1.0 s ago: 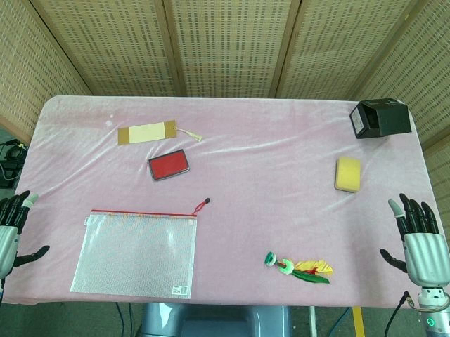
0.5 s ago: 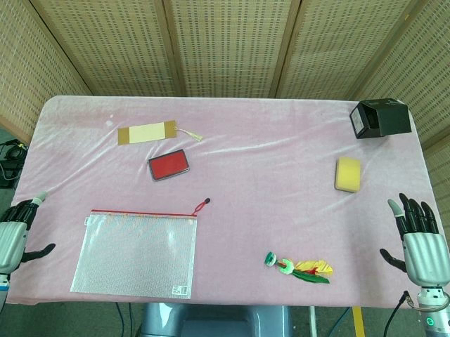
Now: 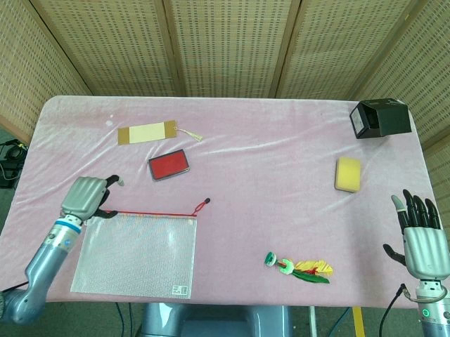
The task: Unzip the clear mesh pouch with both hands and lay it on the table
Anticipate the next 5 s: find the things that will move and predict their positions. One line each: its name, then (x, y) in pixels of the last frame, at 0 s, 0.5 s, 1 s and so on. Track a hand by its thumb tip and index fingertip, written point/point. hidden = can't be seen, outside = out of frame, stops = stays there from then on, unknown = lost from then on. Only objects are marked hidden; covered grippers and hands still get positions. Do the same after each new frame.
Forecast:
clear mesh pouch with red zipper: (137, 253) (137, 253) (137, 253) (137, 253) (137, 253) (137, 253) (137, 253) (137, 253) (143, 248) (159, 235) (177, 226)
left robot hand: (117, 213)/(122, 185) (177, 201)/(181, 190) (191, 203)/(194, 196) (197, 207)/(200, 201) (201, 208)/(203, 202) (202, 209)/(205, 204) (201, 210)/(204, 205) (202, 208)/(205, 206) (202, 197)/(205, 195) (206, 183)/(209, 181) (219, 178)/(221, 175)
right robot hand: (384, 245)/(393, 196) (387, 242)/(398, 192) (390, 240)/(401, 191) (390, 240)/(401, 190) (391, 239)/(402, 190) (392, 239)/(403, 190) (392, 239)/(403, 190) (391, 239)/(403, 190) (386, 239)/(396, 188) (350, 232)/(352, 182) (297, 220)/(295, 183)

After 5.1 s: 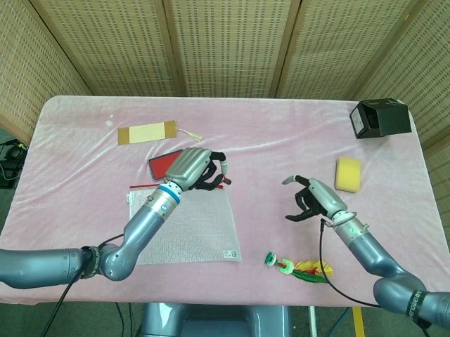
clear mesh pouch with red zipper: (181, 225) (191, 222) (197, 221) (199, 221) (202, 219) (209, 213) (217, 206) (228, 196) (243, 183) (249, 181) (252, 191)
left robot hand: (221, 177)/(224, 174) (234, 175)/(236, 172) (240, 177)/(242, 174) (240, 177)/(242, 175) (230, 175)/(232, 172) (217, 173)/(219, 171) (210, 173)/(212, 171) (192, 168)/(195, 166) (162, 160)/(164, 156) (153, 161)/(155, 151) (141, 168)/(137, 131)
right robot hand: (286, 217)/(283, 183) (259, 211)/(258, 183) (247, 206)/(248, 182) (243, 200)/(245, 186) (245, 192)/(246, 187) (250, 184)/(250, 181) (255, 176)/(255, 173) (268, 166)/(269, 162) (289, 154)/(291, 151) (295, 156)/(298, 146) (314, 175)/(321, 135)

